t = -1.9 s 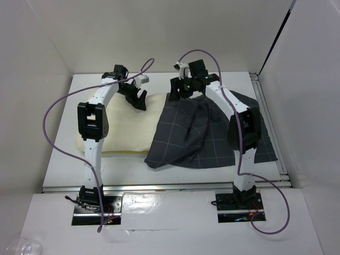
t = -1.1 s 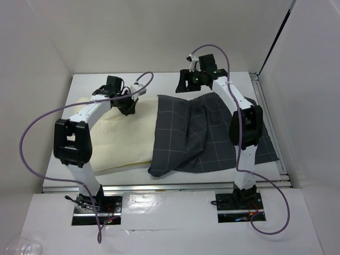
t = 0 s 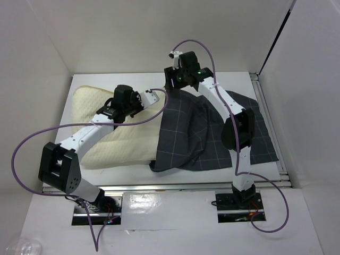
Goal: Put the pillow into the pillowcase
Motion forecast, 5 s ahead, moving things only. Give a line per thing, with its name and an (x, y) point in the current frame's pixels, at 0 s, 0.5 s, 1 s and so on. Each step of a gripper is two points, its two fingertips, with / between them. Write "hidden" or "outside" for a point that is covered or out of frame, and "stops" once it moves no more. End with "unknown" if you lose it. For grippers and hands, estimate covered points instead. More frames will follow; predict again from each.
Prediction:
cream pillow with yellow trim: (138, 127) (138, 127) (138, 127) (141, 129) (143, 130) (145, 131) (149, 130) (149, 126) (147, 122) (145, 118) (144, 116)
dark checked pillowcase: (212, 131) (212, 131) (211, 129) (213, 127) (215, 126) (211, 120) (202, 106) (201, 105) (200, 105) (198, 104) (197, 104)
robot's left gripper: (139, 104)/(139, 104) (139, 104)/(139, 104) (138, 104)/(138, 104) (141, 103)/(141, 103) (147, 104)/(147, 104) (147, 105)/(147, 105) (148, 104)/(148, 104) (144, 102)/(144, 102) (130, 88)/(141, 96) (136, 110)/(144, 124) (139, 135)/(143, 153)
robot's right gripper: (166, 88)/(175, 85) (166, 89)/(166, 89) (153, 89)/(153, 89) (147, 90)/(147, 90) (155, 87)/(155, 87) (143, 91)/(143, 91) (134, 93)/(134, 93) (148, 84)/(157, 80) (164, 88)/(173, 85) (177, 92)/(186, 88) (178, 100)/(188, 95)

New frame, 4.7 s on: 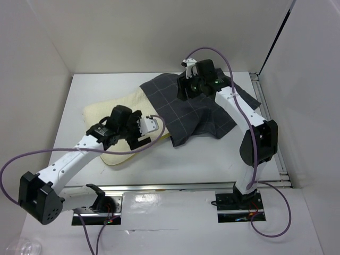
cream pillow with yellow trim: (144, 116) (144, 116) (146, 113) (151, 103) (154, 96) (153, 97) (153, 98) (156, 99) (158, 101) (159, 103) (161, 107)
dark checked pillowcase: (197, 104) (197, 104) (199, 101) (204, 94) (208, 89) (209, 89) (210, 88) (212, 92) (213, 97) (214, 97) (214, 102)
robot's left gripper: (138, 124)/(144, 142) (141, 138)/(145, 155) (146, 136)/(146, 137) (149, 119)/(149, 119) (152, 103)/(152, 103) (152, 104)/(152, 104) (151, 105)/(151, 105) (151, 106)/(151, 106) (152, 107)/(152, 107) (160, 112)/(160, 112) (158, 115)/(158, 115)
robot's right gripper: (178, 97)/(187, 92) (179, 101)/(188, 97) (178, 103)/(187, 98) (180, 110)/(190, 104) (182, 110)/(193, 104) (180, 108)/(190, 103) (171, 93)/(171, 93) (159, 105)/(159, 105) (168, 114)/(168, 114) (159, 110)/(159, 110) (160, 114)/(164, 113)

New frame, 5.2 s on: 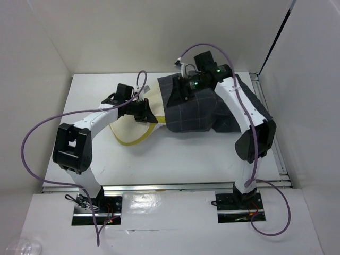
cream pillow with yellow trim: (162, 109) (160, 123) (160, 124) (161, 124) (162, 127) (159, 131) (159, 133) (158, 127) (151, 99) (153, 95) (155, 96)
dark checked pillowcase: (214, 104) (213, 110) (212, 110) (212, 110) (212, 110) (210, 110) (209, 110) (210, 110) (203, 93) (206, 91) (208, 91)
robot's left gripper: (157, 121)/(157, 121) (158, 140)/(162, 143) (135, 103)/(148, 109) (126, 101)/(137, 101) (132, 114)/(139, 112) (119, 116)/(125, 115) (122, 125)/(127, 124) (126, 119)/(126, 119) (120, 82)/(120, 82) (132, 89)/(132, 89) (135, 90)/(135, 90)
robot's right gripper: (167, 106)/(173, 105) (170, 83)/(177, 81) (162, 105)/(165, 104) (167, 117)/(170, 115) (167, 115)/(171, 113) (163, 118)/(167, 116) (162, 118)/(165, 117) (162, 118)/(167, 116) (161, 84)/(170, 80) (161, 54)/(173, 49) (158, 66)/(173, 58)

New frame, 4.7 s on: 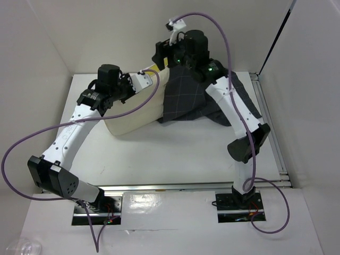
cream pillow with yellow trim: (155, 96) (155, 96) (156, 96) (156, 96) (155, 97) (154, 99) (156, 103) (157, 102) (155, 104) (156, 105) (153, 107)
dark checked pillowcase: (208, 92) (209, 90) (209, 90) (209, 91) (204, 96) (200, 99) (199, 96) (188, 79) (178, 77) (178, 80) (174, 85)
robot's left gripper: (133, 89)/(133, 89) (136, 90)/(136, 90) (137, 91)/(137, 91) (136, 91)/(136, 91) (135, 91)/(135, 91) (134, 89)/(134, 89) (145, 95)/(145, 95) (151, 98)/(151, 98) (148, 101)/(148, 101) (136, 99)/(136, 99) (114, 97)/(127, 102)
robot's right gripper: (153, 58)/(167, 51) (161, 64)/(176, 55) (169, 60)/(181, 54) (172, 60)/(172, 60) (151, 75)/(151, 75) (142, 78)/(142, 78) (135, 76)/(135, 76) (130, 77)/(130, 77) (130, 87)/(137, 81) (153, 76)/(165, 69) (167, 77)/(178, 70)

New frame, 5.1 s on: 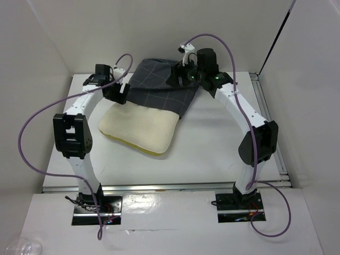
cream pillow with yellow trim: (151, 108) (151, 108) (151, 108) (151, 108) (151, 105) (152, 98) (150, 98) (150, 99) (150, 99) (154, 96) (160, 95)
dark checked pillowcase: (173, 86) (173, 86) (173, 85) (173, 85) (174, 84) (177, 81) (175, 81) (174, 80) (174, 79) (179, 78) (197, 85)
robot's left gripper: (112, 96)/(126, 102) (149, 120)/(156, 134) (156, 129)/(162, 145) (161, 130)/(167, 144) (162, 134)/(162, 134) (156, 108)/(156, 108) (155, 106)/(155, 106) (155, 105)/(155, 105) (155, 109)/(155, 109) (156, 102)/(156, 102) (153, 93)/(153, 93)
robot's right gripper: (167, 82)/(178, 75) (172, 100)/(181, 94) (175, 104)/(184, 99) (179, 107)/(189, 102) (180, 109)/(190, 104) (180, 114)/(190, 110) (173, 109)/(184, 105) (177, 100)/(178, 100) (171, 96)/(171, 96) (174, 106)/(174, 106) (169, 108)/(169, 108)

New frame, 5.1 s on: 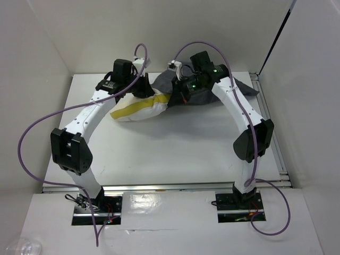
cream pillow with yellow trim: (161, 95) (177, 103) (171, 111) (164, 119) (162, 122) (165, 123) (172, 127) stops
dark checked pillowcase: (201, 87) (212, 101) (208, 105) (204, 109) stops
robot's left gripper: (154, 93)/(154, 93) (160, 112)/(160, 112) (147, 133)/(147, 133) (133, 125)/(142, 133) (110, 110)/(127, 117) (99, 101)/(117, 104) (110, 110)/(125, 112) (117, 125)/(127, 125) (110, 134)/(120, 134) (110, 135)/(124, 135) (117, 139)/(128, 131)
robot's right gripper: (168, 106)/(168, 106) (165, 111)/(168, 106) (171, 82)/(178, 79) (149, 96)/(155, 94) (133, 108)/(139, 104) (149, 121)/(152, 118) (160, 126)/(165, 122) (162, 125)/(167, 120) (162, 124)/(168, 119) (158, 121)/(165, 116) (158, 121)/(164, 116)

